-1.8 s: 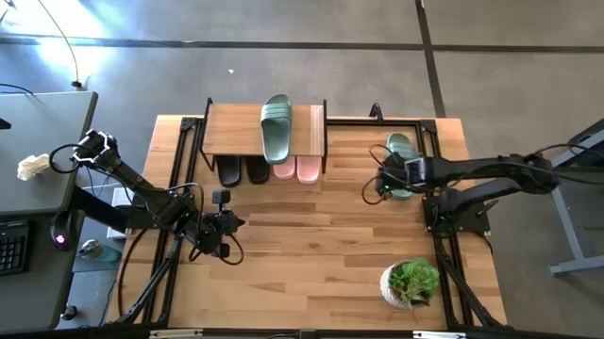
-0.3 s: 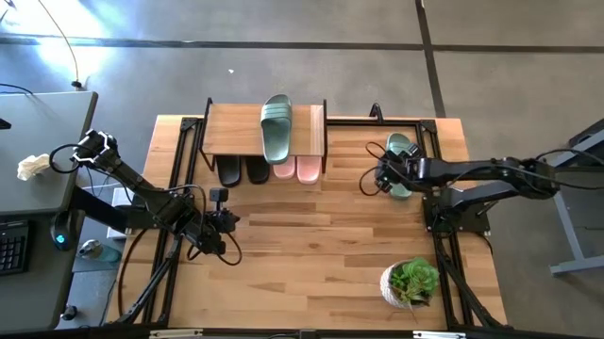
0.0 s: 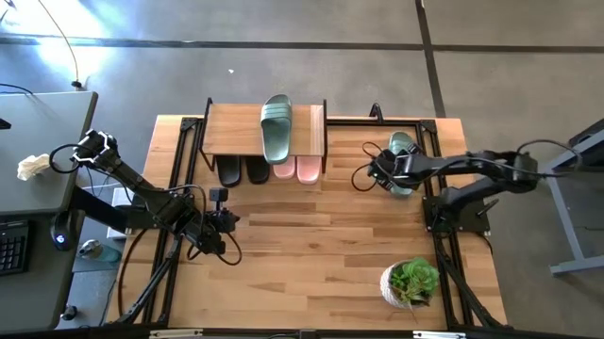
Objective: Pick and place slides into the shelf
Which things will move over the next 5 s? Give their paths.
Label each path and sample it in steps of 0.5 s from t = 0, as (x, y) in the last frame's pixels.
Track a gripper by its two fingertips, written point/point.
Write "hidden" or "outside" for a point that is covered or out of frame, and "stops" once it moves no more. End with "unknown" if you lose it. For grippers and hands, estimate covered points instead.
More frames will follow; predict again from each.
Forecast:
mint green slide: (401, 164) (402, 163) (402, 163) (402, 163) (402, 163) (397, 164) (373, 165) (345, 143) (315, 115) (308, 118) (309, 120)
robot's right gripper: (393, 163)/(398, 157) (394, 159)/(399, 153) (396, 155)/(402, 149) (397, 154)/(403, 148) (401, 152)/(404, 148) (398, 151)/(398, 151) (378, 153)/(378, 153) (350, 130)/(350, 130) (324, 97)/(324, 97) (310, 105)/(310, 105) (316, 106)/(316, 106)

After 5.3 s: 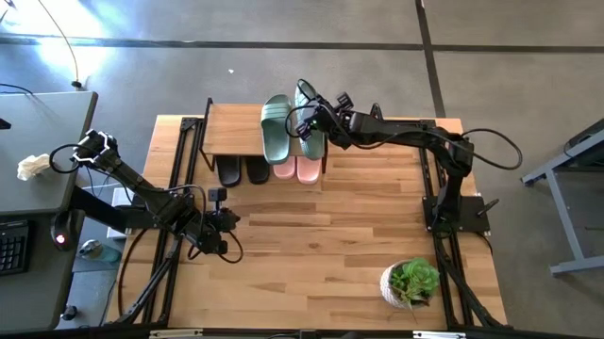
robot's right gripper: (314, 108)/(314, 108) (313, 108)/(315, 107) (312, 107)/(318, 103) (308, 114)/(313, 110) (313, 111)/(318, 107) (308, 117)/(312, 112) (314, 126)/(318, 120) (320, 174)/(323, 166) (316, 174)/(321, 166) (313, 170)/(320, 158) (312, 162)/(320, 151)

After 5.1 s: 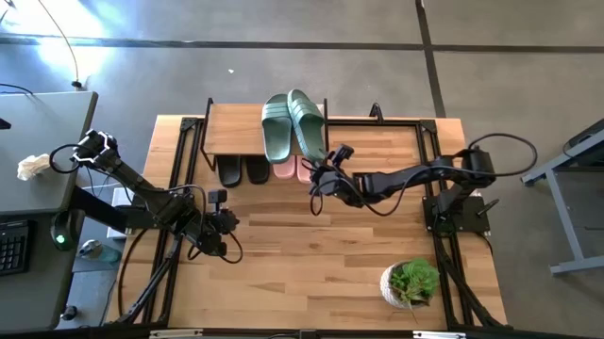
mint green slide: (307, 125) (307, 124) (312, 120) (317, 116) (307, 122) (307, 127) stops
robot's left gripper: (239, 222)/(239, 222) (239, 222)/(239, 222) (239, 222)/(239, 223) (239, 223)/(239, 223) (239, 223)/(239, 223) (239, 223)/(239, 223) (239, 223)/(239, 223) (239, 223)/(239, 223) (239, 223)/(239, 223) (239, 223)/(239, 223) (243, 208)/(243, 208)
robot's right gripper: (312, 161)/(320, 151) (311, 158)/(313, 155) (318, 141)/(320, 140) (321, 148)/(322, 146) (308, 158)/(309, 157) (308, 158)/(309, 157) (309, 163)/(310, 162) (307, 165)/(308, 164) (303, 162)/(304, 160) (304, 166)/(307, 160) (302, 168)/(307, 160)

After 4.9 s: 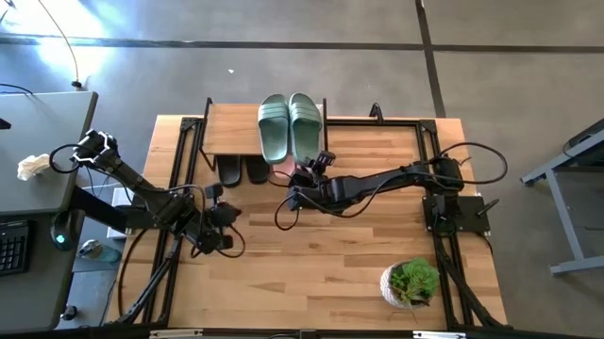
robot's left gripper: (242, 214)/(242, 214) (242, 191)/(242, 191) (248, 190)/(248, 190) (247, 198)/(247, 198) (247, 199)/(247, 199) (247, 191)/(247, 191) (251, 156)/(251, 156) (256, 144)/(256, 144) (256, 130)/(256, 130) stops
robot's right gripper: (302, 167)/(307, 159) (301, 171)/(307, 163) (311, 128)/(316, 120) (311, 124)/(313, 120) (312, 117)/(314, 112) (313, 116)/(315, 112) (311, 124)/(313, 120) (310, 126)/(313, 121) (306, 130)/(311, 119) (305, 140)/(309, 130) (337, 133)/(338, 133)

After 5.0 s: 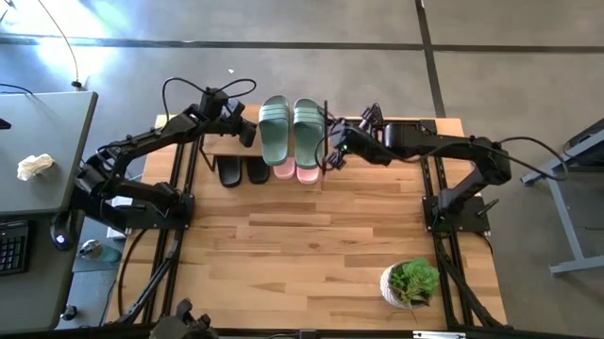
robot's left gripper: (257, 127)/(257, 127) (261, 127)/(261, 127) (261, 127)/(261, 127) (256, 126)/(256, 126) (243, 139)/(243, 139) (244, 177)/(244, 177) (248, 174)/(248, 174) (209, 151)/(209, 151) (176, 153)/(176, 153) (193, 157)/(193, 157) (224, 161)/(224, 161)
robot's right gripper: (337, 133)/(338, 133) (331, 136)/(331, 136) (327, 136)/(327, 136) (335, 135)/(335, 135) (364, 154)/(364, 154) (353, 234)/(353, 234) (329, 206)/(329, 206) (393, 168)/(393, 168) (420, 167)/(420, 167) (416, 172)/(416, 172) (392, 188)/(392, 188)

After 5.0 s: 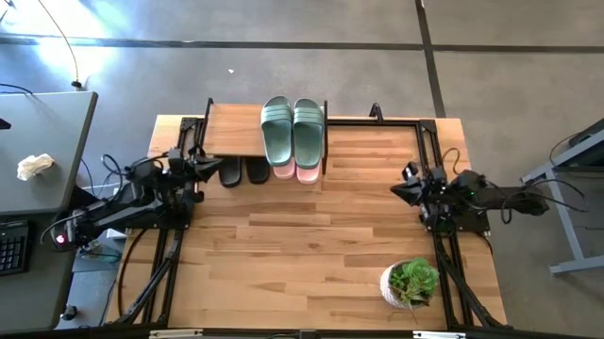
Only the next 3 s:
robot's left gripper: (224, 161)/(224, 161) (234, 170)/(234, 170) stops
robot's right gripper: (392, 188)/(392, 188) (384, 196)/(384, 196) stops

